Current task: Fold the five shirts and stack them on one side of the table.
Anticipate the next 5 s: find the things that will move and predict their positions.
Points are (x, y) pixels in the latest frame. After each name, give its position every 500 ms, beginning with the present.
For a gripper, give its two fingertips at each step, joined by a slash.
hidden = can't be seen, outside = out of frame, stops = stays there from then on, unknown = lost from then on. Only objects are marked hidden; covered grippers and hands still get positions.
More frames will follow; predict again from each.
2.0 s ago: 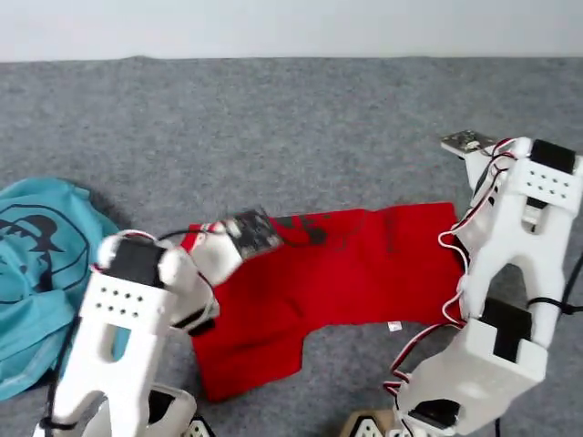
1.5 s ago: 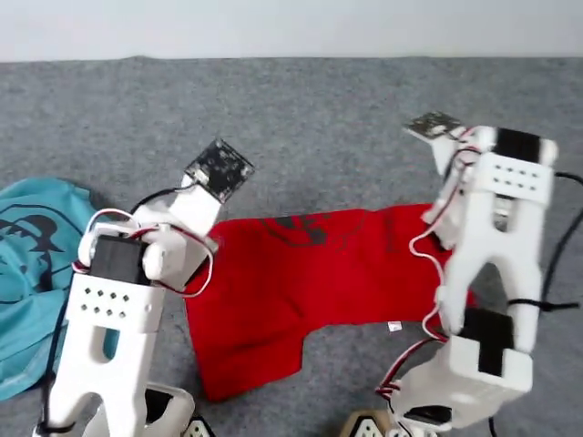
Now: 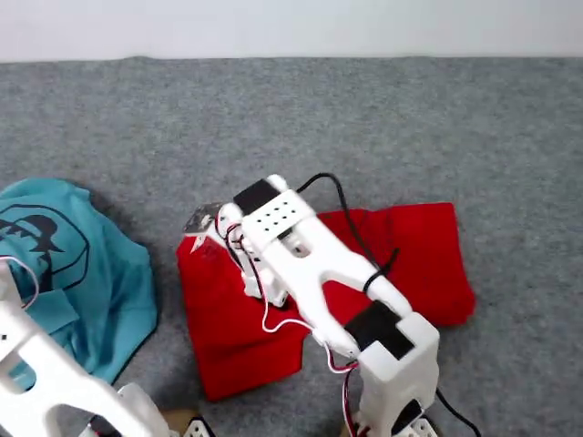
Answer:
right gripper: (276, 293)/(281, 285) (270, 295)/(275, 287) (268, 294)/(274, 286) (285, 279)/(291, 270) (299, 268)/(305, 260) (264, 278)/(270, 270) (254, 305)/(259, 296) (255, 354)/(260, 341) (253, 383)/(260, 360) (248, 390)/(256, 368) (244, 370)/(248, 363)

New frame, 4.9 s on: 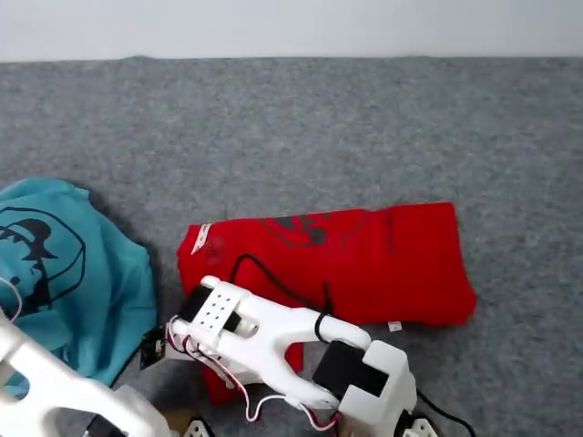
red T-shirt: (314, 285) (315, 283) (315, 284) (315, 285) (314, 287) (314, 287) (314, 288) (313, 291) (312, 294) (312, 298) (313, 290)
right gripper: (244, 379)/(248, 371) (242, 335)/(247, 328) (246, 297)/(251, 290) (249, 263)/(253, 256) (250, 270)/(256, 262) (253, 335)/(259, 322) (248, 388)/(255, 370) (248, 387)/(253, 374) (248, 387)/(252, 378) (250, 391)/(253, 383) (253, 341)/(257, 333)

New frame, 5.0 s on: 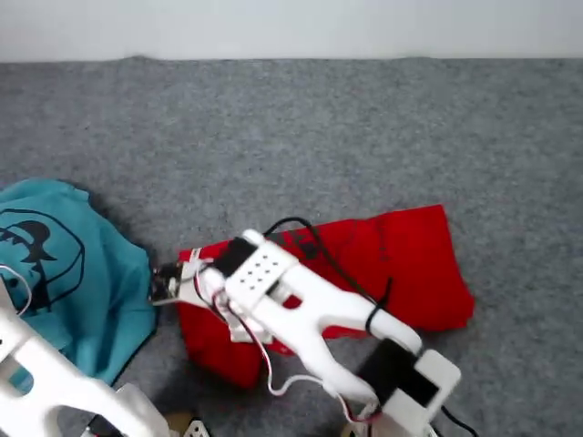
right gripper: (253, 341)/(257, 333) (246, 300)/(251, 292) (255, 321)/(260, 312) (264, 343)/(270, 331) (263, 374)/(269, 357) (260, 407)/(265, 385) (267, 421)/(272, 399) (266, 415)/(269, 407) (265, 407)/(268, 400) (257, 382)/(260, 375) (250, 346)/(254, 339)

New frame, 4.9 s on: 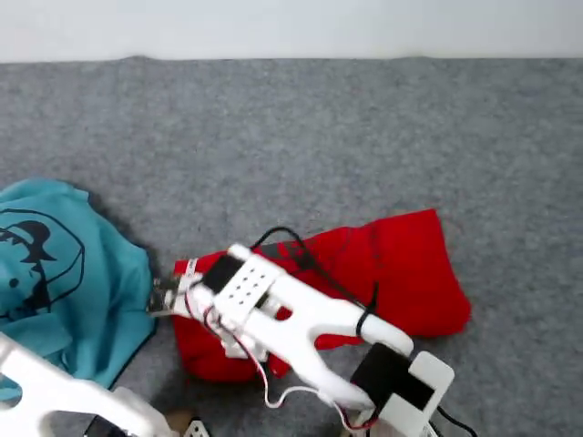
right gripper: (251, 354)/(254, 347) (249, 315)/(253, 308) (251, 284)/(256, 276) (251, 278)/(257, 270) (248, 277)/(254, 269) (243, 266)/(248, 258) (246, 299)/(251, 291) (252, 303)/(257, 295) (237, 310)/(242, 302) (233, 290)/(238, 281) (229, 292)/(235, 283)

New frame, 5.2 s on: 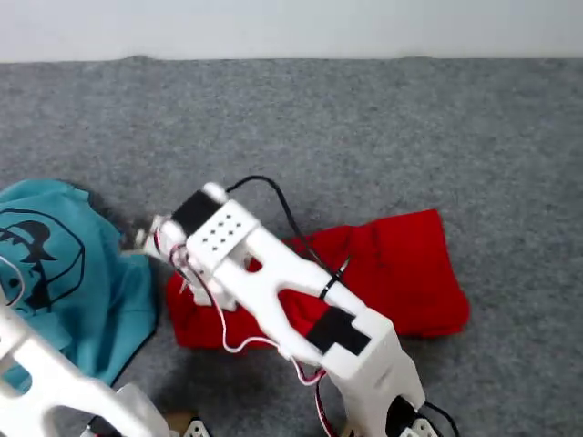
red T-shirt: (321, 288) (321, 288) (321, 288) (321, 288) (335, 279) (346, 272) (349, 269) (349, 269) (348, 269) (345, 269) (380, 268)
left gripper: outside outside (29, 276)/(18, 278) (59, 263)/(47, 263) (78, 255)/(67, 254) stops
right gripper: (226, 303)/(231, 295) (256, 292)/(262, 284) (281, 265)/(287, 257) (316, 250)/(323, 243) (353, 237)/(361, 231) (376, 213)/(384, 207) (393, 196)/(404, 189) (422, 235)/(442, 223) (440, 257)/(461, 245) (444, 254)/(452, 249) (494, 248)/(501, 243)

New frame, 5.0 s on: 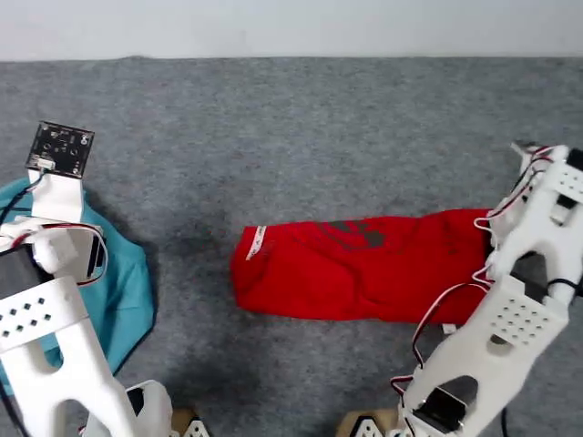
red T-shirt: (380, 268) (346, 268) (319, 268) (307, 268) (305, 267) (302, 264) (302, 264) (298, 263) (298, 264) stops
left gripper: (80, 255)/(68, 252) (80, 255)/(68, 252) (65, 260)/(53, 258) (36, 269)/(24, 270) stops
right gripper: (494, 248)/(501, 243) (402, 231)/(409, 225) (319, 228)/(325, 222) (260, 241)/(268, 233) (245, 236)/(258, 223) (333, 204)/(343, 196) (288, 249)/(295, 241) (263, 249)/(271, 241) (293, 257)/(300, 249) (283, 273)/(290, 264) (285, 271)/(292, 263)

